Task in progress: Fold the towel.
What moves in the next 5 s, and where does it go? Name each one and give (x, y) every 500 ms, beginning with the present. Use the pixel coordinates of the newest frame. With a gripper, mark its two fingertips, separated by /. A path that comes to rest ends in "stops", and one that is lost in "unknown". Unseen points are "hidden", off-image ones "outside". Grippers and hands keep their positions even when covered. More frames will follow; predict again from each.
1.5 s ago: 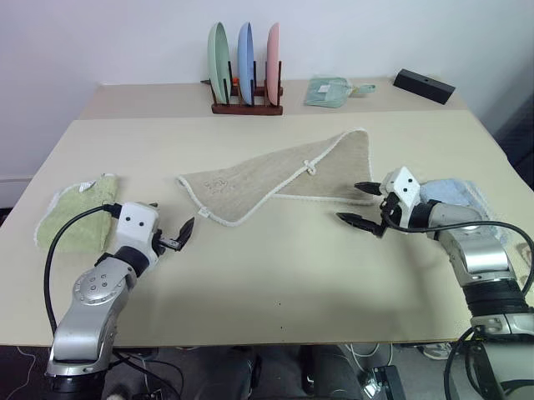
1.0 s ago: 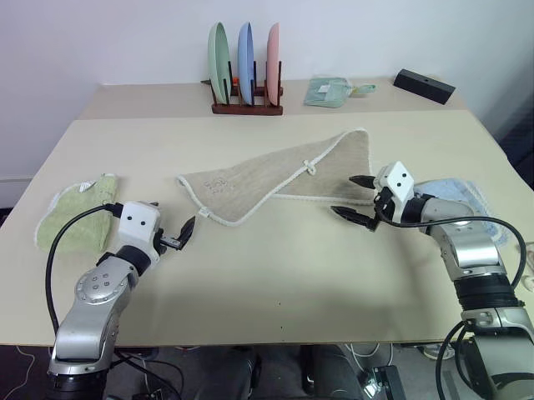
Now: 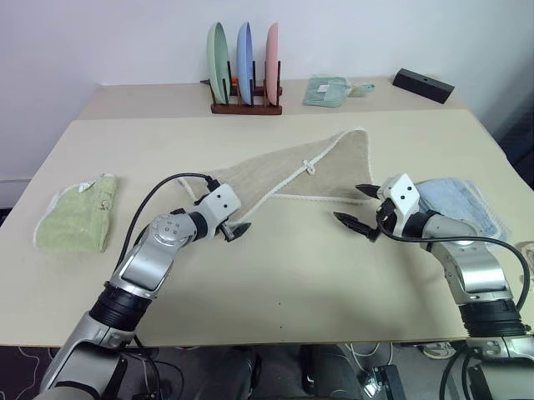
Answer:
beige towel: (284, 176) (273, 188) (262, 200) (251, 211) (251, 208) (246, 208) (242, 207) (243, 201) (242, 193) (244, 208) (240, 210)
left gripper: (219, 193)/(251, 223) (206, 218)/(228, 238) (194, 242)/(204, 252) (168, 255)/(174, 259) (167, 246)/(173, 250) (166, 247)/(172, 251) (169, 250)/(175, 253) (158, 243)/(164, 247) (145, 234)/(152, 238) (137, 238)/(144, 242) (134, 224)/(141, 227)
right gripper: (355, 186)/(333, 212) (353, 181)/(332, 209) (352, 177)/(330, 206) (356, 163)/(338, 196) (343, 163)/(335, 196) (328, 168)/(324, 194) (327, 173)/(327, 178) (339, 179)/(339, 184) (350, 187)/(350, 191) (357, 199)/(358, 204) (349, 175)/(350, 180)

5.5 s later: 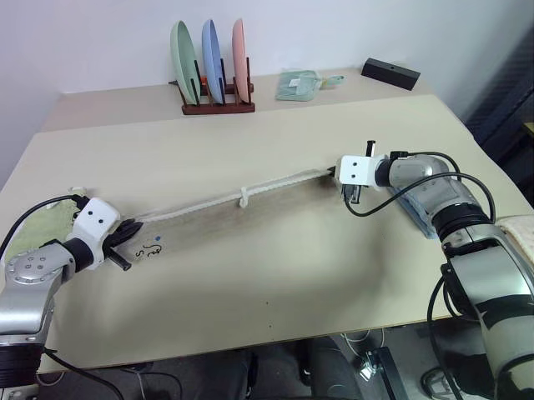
beige towel: (233, 212) (226, 212) (228, 212) (227, 212) (230, 211) (253, 206) (270, 204) (263, 208) (258, 211) stops
left gripper: (136, 219)/(143, 223) (108, 202)/(147, 216) (122, 183)/(161, 200) (235, 200)/(260, 233) (234, 201)/(261, 232) (224, 195)/(253, 223) (216, 190)/(245, 216) (213, 192)/(242, 218) (210, 195)/(239, 220) (209, 196)/(240, 219) (203, 204)/(235, 224)
right gripper: (327, 169)/(328, 173) (339, 137)/(329, 172) (355, 161)/(337, 186) (317, 205)/(320, 210) (323, 184)/(324, 189) (340, 174)/(341, 179) (346, 169)/(347, 173) (325, 175)/(322, 190) (308, 179)/(300, 206) (300, 191)/(297, 202) (300, 186)/(295, 195)

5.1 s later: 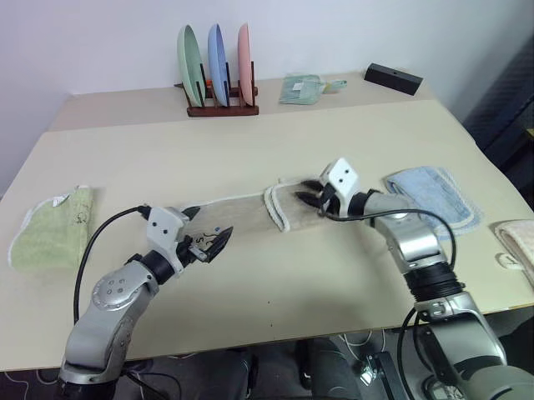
beige towel: (256, 212) (256, 212) (254, 213) (215, 214) (204, 213) (227, 214) (231, 215) (227, 218) (224, 220) stops
left gripper: (201, 208)/(233, 227) (194, 238)/(214, 237) (196, 224)/(200, 229) (148, 208)/(152, 212) (189, 201)/(195, 205) (241, 212)/(254, 222) (209, 196)/(218, 204) (205, 202)/(209, 205) (196, 210)/(202, 214) (189, 212)/(194, 216) (198, 219)/(204, 223)
right gripper: (300, 182)/(294, 193) (291, 164)/(280, 202) (282, 173)/(273, 213) (281, 183)/(273, 225) (283, 187)/(275, 228) (287, 188)/(278, 228) (273, 182)/(269, 201) (252, 199)/(250, 204) (260, 197)/(248, 211) (259, 196)/(248, 211) (241, 214)/(240, 219)

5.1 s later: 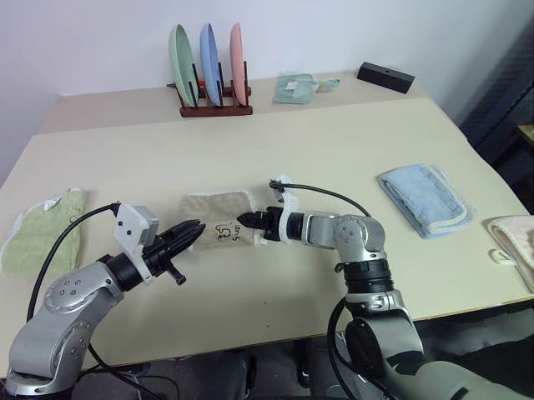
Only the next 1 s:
beige towel: (221, 219) (388, 155) (439, 181)
left gripper: (200, 220)/(206, 224) (230, 204)/(235, 208) (246, 203)/(251, 208)
right gripper: (237, 217)/(239, 221) (400, 156)/(402, 161) (451, 191)/(451, 197)

